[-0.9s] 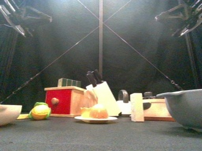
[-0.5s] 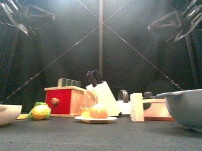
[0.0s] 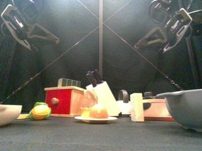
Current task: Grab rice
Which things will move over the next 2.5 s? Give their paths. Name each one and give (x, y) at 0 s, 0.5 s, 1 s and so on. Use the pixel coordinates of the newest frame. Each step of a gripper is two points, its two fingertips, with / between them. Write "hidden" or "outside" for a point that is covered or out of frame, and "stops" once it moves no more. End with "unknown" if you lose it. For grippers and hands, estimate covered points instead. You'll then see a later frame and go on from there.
robot's left gripper: (57, 39)/(57, 39) (54, 49)/(53, 48) (52, 53)/(47, 46) (50, 56)/(43, 49) stops
robot's right gripper: (139, 43)/(139, 44) (139, 55)/(139, 56) (134, 61)/(132, 73) (134, 76)/(132, 83) (136, 92)/(133, 96) (133, 92)/(131, 96)

